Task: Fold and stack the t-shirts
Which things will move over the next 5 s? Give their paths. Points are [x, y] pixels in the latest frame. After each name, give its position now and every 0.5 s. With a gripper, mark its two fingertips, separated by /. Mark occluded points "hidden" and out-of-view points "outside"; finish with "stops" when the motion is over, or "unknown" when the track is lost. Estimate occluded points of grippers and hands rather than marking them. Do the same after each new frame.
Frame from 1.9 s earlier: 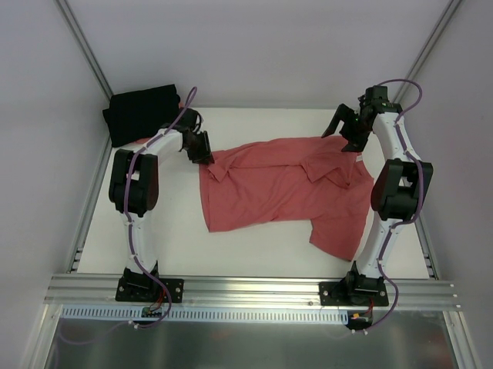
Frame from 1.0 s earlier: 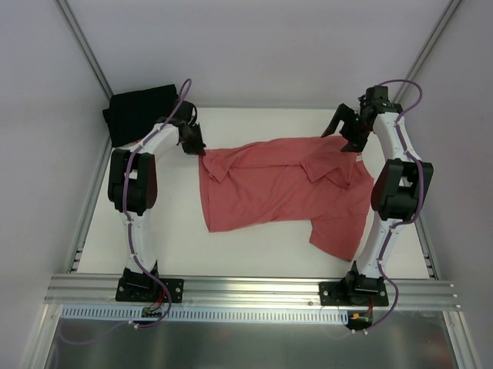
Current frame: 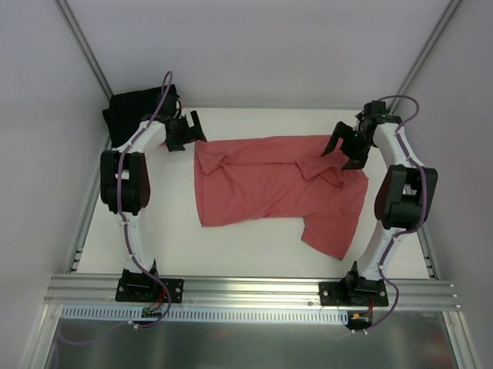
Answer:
robot's left gripper: [185, 148]/[206, 139] [187, 185]/[210, 181] [184, 229]/[207, 226] [188, 225]/[211, 222] [190, 221]/[212, 217] [191, 219]/[213, 216] [191, 217]/[214, 214] [191, 217]/[213, 214] [193, 219]/[214, 216] [203, 218]/[218, 215] [211, 221]/[211, 221]
robot's right gripper: [323, 155]/[343, 168] [324, 190]/[345, 203] [325, 204]/[347, 217] [330, 224]/[352, 239] [338, 233]/[361, 250] [329, 241]/[350, 260] [332, 249]/[341, 258] [334, 249]/[334, 249] [334, 246]/[334, 246] stops

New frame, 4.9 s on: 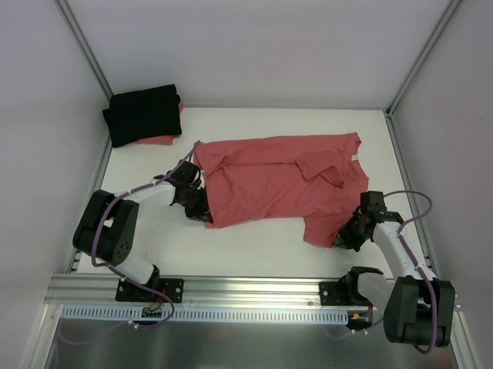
salmon-red t-shirt: [284, 182] [276, 183] [274, 179] [276, 174] [275, 173] [274, 173] [273, 172] [271, 171] [271, 171] [269, 169] [258, 168]
robot's left gripper: [212, 220]/[212, 220] [201, 222]/[201, 222] [197, 213]/[198, 213] [196, 203]/[197, 202] [196, 198]/[196, 198] [194, 195]/[195, 195] [195, 188]/[196, 187] [194, 177]/[194, 177] [197, 174]/[197, 174] [191, 166]/[191, 166] [176, 172]/[177, 172]
robot's right gripper: [334, 243]/[334, 243] [336, 229]/[336, 229] [338, 191]/[338, 191] [331, 166]/[332, 166] [326, 153]/[327, 154] [311, 146]/[327, 162] [313, 149]/[331, 165] [314, 155]/[333, 170] [315, 158]/[334, 173] [314, 161]/[333, 176] [315, 165]/[334, 179]

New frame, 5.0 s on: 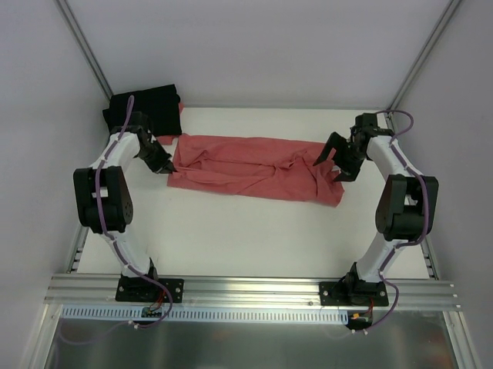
robot's left gripper: [176, 172]/[177, 172] [176, 153]/[177, 152] [157, 162]/[174, 144] [178, 169]/[194, 151] [186, 174]/[203, 157] [190, 174]/[206, 156] [190, 172]/[206, 155] [190, 172]/[206, 155] [180, 167]/[201, 155] [186, 171]/[209, 165] [183, 172]/[207, 170]
robot's right gripper: [315, 165]/[334, 179] [315, 167]/[335, 181] [313, 164]/[333, 178] [296, 165]/[314, 179] [289, 153]/[308, 166] [287, 149]/[306, 162] [283, 173]/[303, 185] [294, 183]/[317, 192] [295, 186]/[318, 194] [295, 187]/[318, 196] [295, 192]/[318, 201]

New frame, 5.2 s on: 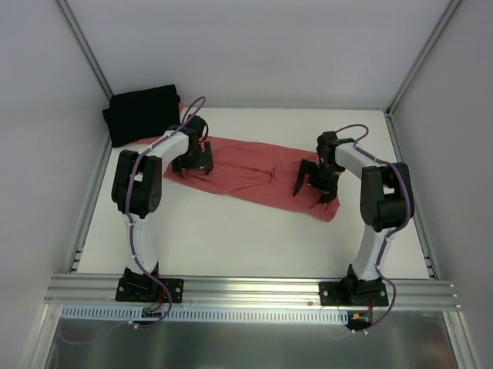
salmon-red t-shirt: [256, 176] [256, 195] [256, 210] [256, 210] [256, 210] [256, 210] [255, 210] [252, 208] [247, 207] stops
robot's left gripper: [183, 177]/[206, 174] [184, 202]/[208, 200] [176, 217]/[203, 214] [173, 208]/[199, 204] [166, 228]/[192, 220] [166, 221]/[190, 213] [174, 211]/[175, 210] [166, 196]/[166, 196] [161, 194]/[161, 194] stops
robot's right gripper: [295, 195]/[318, 204] [299, 211]/[322, 220] [305, 221]/[329, 230] [305, 207]/[330, 215] [308, 209]/[333, 216] [310, 208]/[335, 215] [311, 208]/[336, 215] [311, 208]/[336, 215] [309, 207]/[334, 215] [305, 211]/[318, 216] [308, 215]/[308, 215]

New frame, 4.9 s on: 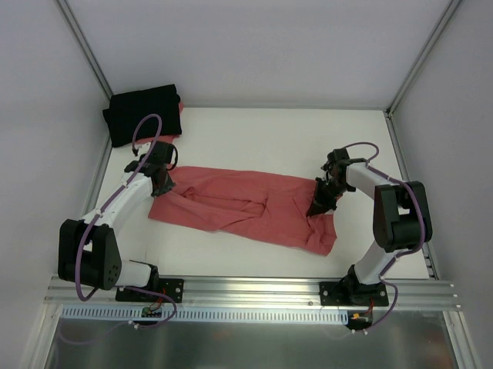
salmon-red t-shirt: [247, 207] [246, 205] [246, 204] [245, 202] [246, 201] [246, 201] [246, 201] [246, 202] [249, 201] [242, 186] [239, 171]
robot's left gripper: [161, 191]/[162, 191] [158, 191]/[159, 191] [157, 190]/[157, 190] [153, 190]/[154, 190] [142, 187]/[161, 179] [141, 186]/[165, 175] [152, 188]/[176, 175] [155, 185]/[179, 172] [151, 183]/[175, 169] [145, 183]/[171, 169] [144, 186]/[170, 171]
robot's right gripper: [308, 214]/[308, 214] [316, 214]/[316, 214] [326, 213]/[326, 213] [327, 215]/[327, 215] [321, 214]/[335, 220] [317, 200]/[341, 210] [281, 204]/[305, 211] [275, 229]/[299, 236] [282, 222]/[306, 232] [288, 195]/[311, 203] [287, 161]/[308, 168]

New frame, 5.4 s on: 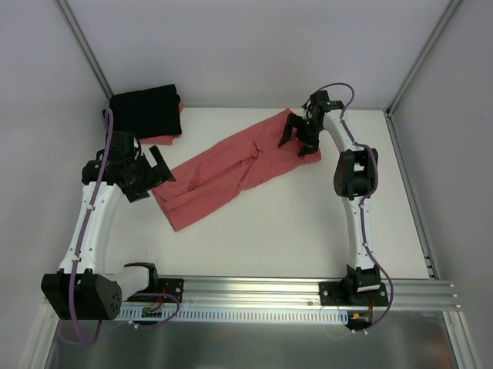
salmon-red t-shirt: [234, 168] [234, 168] [233, 168] [233, 169] [238, 180] [253, 188] [253, 192] [252, 191] [250, 179] [246, 180] [243, 181]
robot's left gripper: [149, 194]/[174, 179] [151, 190]/[177, 183] [167, 174]/[191, 171] [169, 183]/[192, 179] [186, 206]/[209, 200] [214, 231]/[239, 225] [220, 192]/[247, 188] [205, 191]/[234, 187] [204, 193]/[234, 189] [202, 192]/[230, 189] [202, 215]/[226, 207]
robot's right gripper: [280, 146]/[299, 155] [281, 116]/[297, 126] [293, 129]/[309, 137] [295, 133]/[313, 141] [294, 141]/[311, 149] [294, 157]/[311, 164] [285, 150]/[301, 160] [277, 146]/[292, 159] [266, 127]/[277, 142] [261, 131]/[271, 146] [290, 175]/[307, 184]

